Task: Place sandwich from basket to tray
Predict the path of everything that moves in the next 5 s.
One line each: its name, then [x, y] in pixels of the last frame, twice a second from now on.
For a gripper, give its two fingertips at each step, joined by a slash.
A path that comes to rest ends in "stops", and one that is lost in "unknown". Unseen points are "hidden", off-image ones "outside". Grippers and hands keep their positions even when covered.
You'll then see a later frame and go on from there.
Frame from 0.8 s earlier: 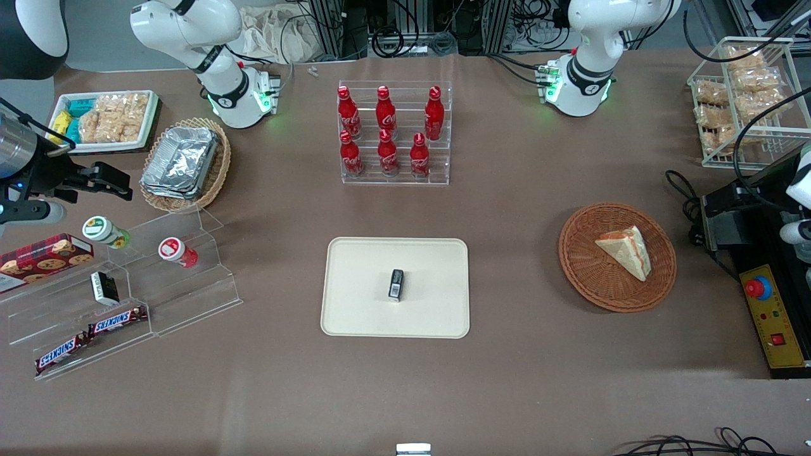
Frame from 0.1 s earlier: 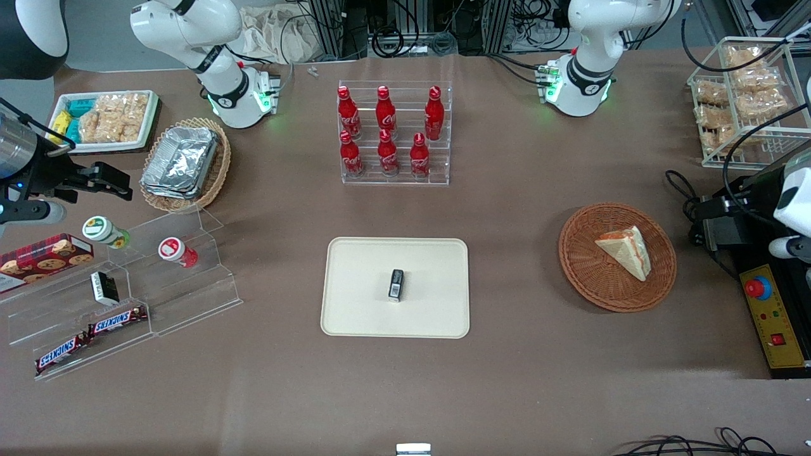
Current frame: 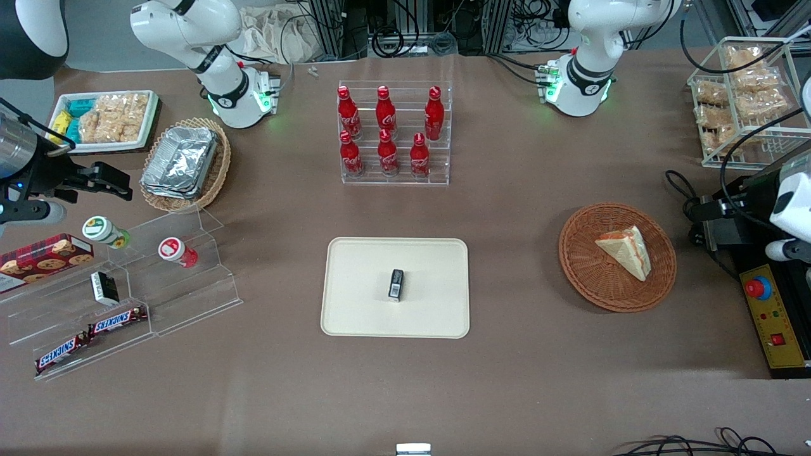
triangular sandwich: [626, 251] [626, 251] [626, 251] [626, 251] [626, 251] [626, 255] [627, 261] [619, 273] [517, 284] hidden hidden
gripper: [696, 226]/[741, 217] [682, 248]/[715, 227] [656, 261]/[677, 234] [636, 266]/[654, 240] [626, 263]/[644, 238] [622, 261]/[630, 250] [629, 266]/[634, 260] [620, 278]/[627, 272] [501, 294]/[509, 291] [448, 278]/[454, 277] [436, 279]/[454, 276]

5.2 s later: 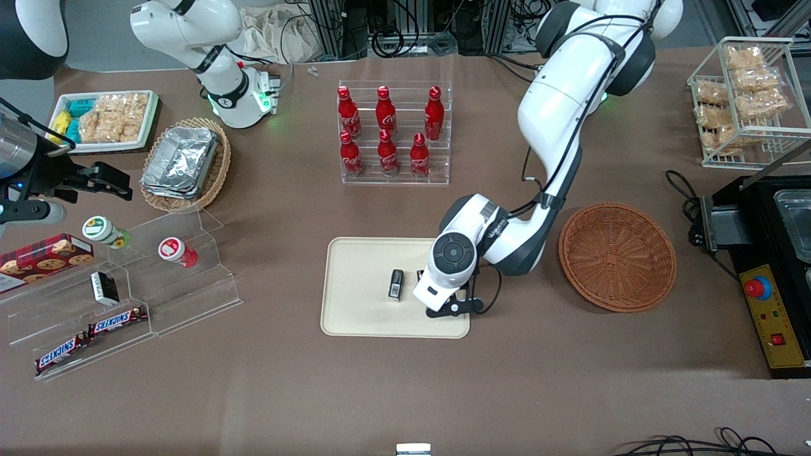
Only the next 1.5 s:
gripper: [432, 284]/[460, 279] [484, 272]/[524, 260] [589, 240]/[636, 228] [645, 209]/[692, 206]

